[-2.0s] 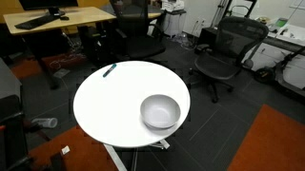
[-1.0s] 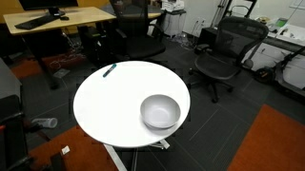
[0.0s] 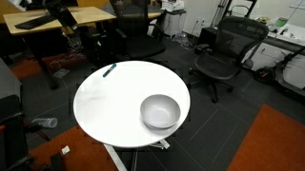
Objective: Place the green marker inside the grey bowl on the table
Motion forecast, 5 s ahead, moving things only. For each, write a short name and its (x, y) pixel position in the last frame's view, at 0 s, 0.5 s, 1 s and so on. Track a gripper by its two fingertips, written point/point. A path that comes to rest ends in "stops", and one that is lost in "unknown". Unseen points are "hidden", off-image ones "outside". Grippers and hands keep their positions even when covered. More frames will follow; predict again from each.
gripper: (78, 32)/(66, 25) (88, 43)/(74, 38) (98, 50)/(85, 46) (108, 55)/(95, 52) (112, 61)/(99, 58) (115, 65)/(102, 62) (115, 67)/(103, 65) (115, 69)/(103, 66) (112, 69)/(100, 67) (112, 70)/(101, 67) (113, 71)/(106, 69)

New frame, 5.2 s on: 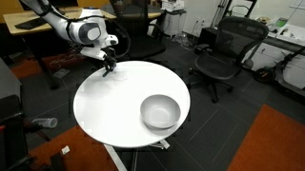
green marker: (110, 70) (114, 65) (119, 59) (128, 52) (137, 56) (140, 61) (140, 66) (148, 81) (156, 91) (159, 99) (159, 114)
gripper: (112, 70)/(108, 69) (114, 70)/(112, 70) (121, 60)/(119, 60) (132, 51)/(130, 50) (142, 56)/(141, 54) (142, 64)/(141, 62) (141, 66)/(141, 64) (152, 84)/(151, 82) (159, 93)/(159, 90) (162, 100)/(162, 97) (165, 106)/(165, 97)

